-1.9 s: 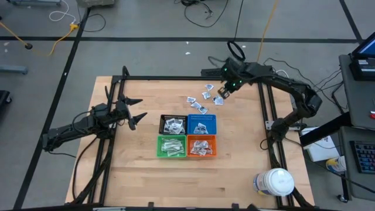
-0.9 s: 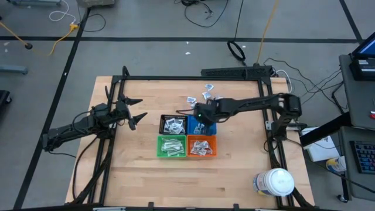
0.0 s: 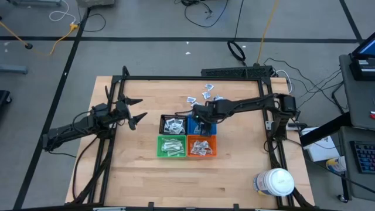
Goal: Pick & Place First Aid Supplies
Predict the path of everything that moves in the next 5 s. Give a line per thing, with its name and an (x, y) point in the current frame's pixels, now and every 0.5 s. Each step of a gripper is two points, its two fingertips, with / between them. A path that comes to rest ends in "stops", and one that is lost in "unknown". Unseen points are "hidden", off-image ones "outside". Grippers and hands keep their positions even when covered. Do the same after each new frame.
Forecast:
small white wipe packet: (219, 101) hidden hidden (219, 101) hidden hidden hidden (214, 96) (214, 95) (209, 113) (203, 123)
robot's right gripper: (201, 124)/(202, 117) (209, 115)/(211, 108) (212, 103)/(216, 97) (216, 92)/(222, 87) (215, 99)/(220, 95) (216, 103)/(220, 99) (218, 101)/(218, 101) (220, 98)/(221, 98) (221, 97)/(221, 97) (214, 113)/(214, 113) (206, 121)/(206, 121)

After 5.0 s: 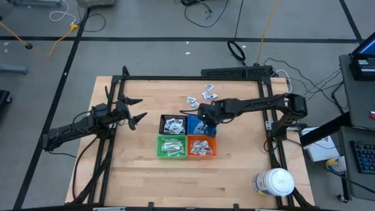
robot's right gripper: (206, 121)/(206, 121) (203, 124)/(203, 124) (203, 125)/(204, 122) (208, 127)/(207, 121) (210, 110)/(211, 104) (212, 91)/(214, 86) (214, 90)/(216, 86) (212, 96)/(213, 91) (212, 95)/(212, 95) (212, 91)/(212, 90) (210, 95)/(211, 91)

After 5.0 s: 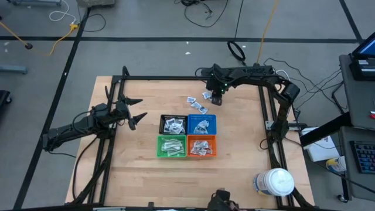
small white wipe packet: hidden hidden hidden hidden (210, 94) (207, 94) (202, 110) (200, 122) stops
robot's right gripper: (210, 95)/(211, 91) (211, 99)/(211, 94) (211, 95)/(211, 91) (209, 95)/(209, 92) (211, 91)/(211, 91) (210, 93)/(210, 93) (203, 115)/(203, 115) (201, 122)/(201, 122) (198, 124)/(198, 121) (200, 119)/(200, 113) (198, 100)/(199, 94)

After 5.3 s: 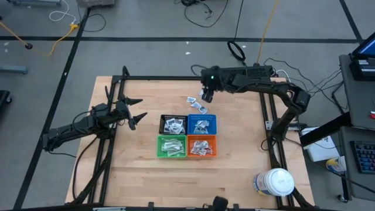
small white wipe packet: (203, 94) (203, 94) (202, 94) (201, 93) (200, 93) (200, 112) (202, 121) stops
robot's right gripper: (201, 86)/(204, 81) (201, 94)/(204, 89) (202, 96)/(204, 92) (201, 96)/(201, 96) (200, 91)/(200, 91) (200, 112)/(200, 112) (203, 123)/(203, 123) (203, 125)/(203, 122) (205, 120)/(204, 113) (204, 94)/(205, 88) (208, 72)/(213, 67)

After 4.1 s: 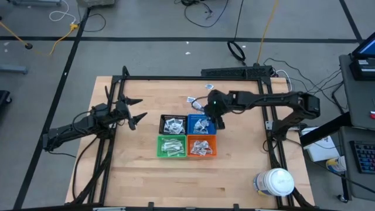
small white wipe packet: (209, 87) hidden hidden hidden hidden hidden hidden (202, 110) (200, 121) (198, 125) (197, 124)
robot's right gripper: (206, 118)/(204, 110) (204, 88)/(206, 81) (207, 71)/(212, 67) (204, 84)/(209, 80) (204, 90)/(207, 88) (203, 89)/(203, 89) (204, 87)/(204, 87) (202, 110)/(202, 110) (200, 118)/(200, 118) (200, 122)/(200, 121) (198, 126)/(198, 119)

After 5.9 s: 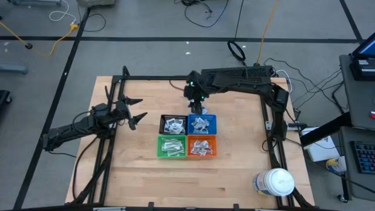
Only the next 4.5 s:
small white wipe packet: (191, 100) (191, 100) (191, 100) (191, 100) (191, 99) (192, 100) (196, 104) (199, 108) (201, 115) (203, 122)
robot's right gripper: (187, 105)/(188, 98) (188, 90)/(190, 85) (188, 100)/(189, 94) (192, 101)/(193, 97) (191, 99)/(191, 96) (192, 97)/(192, 97) (197, 91)/(197, 91) (200, 106)/(200, 106) (202, 120)/(202, 120) (202, 124)/(202, 123)

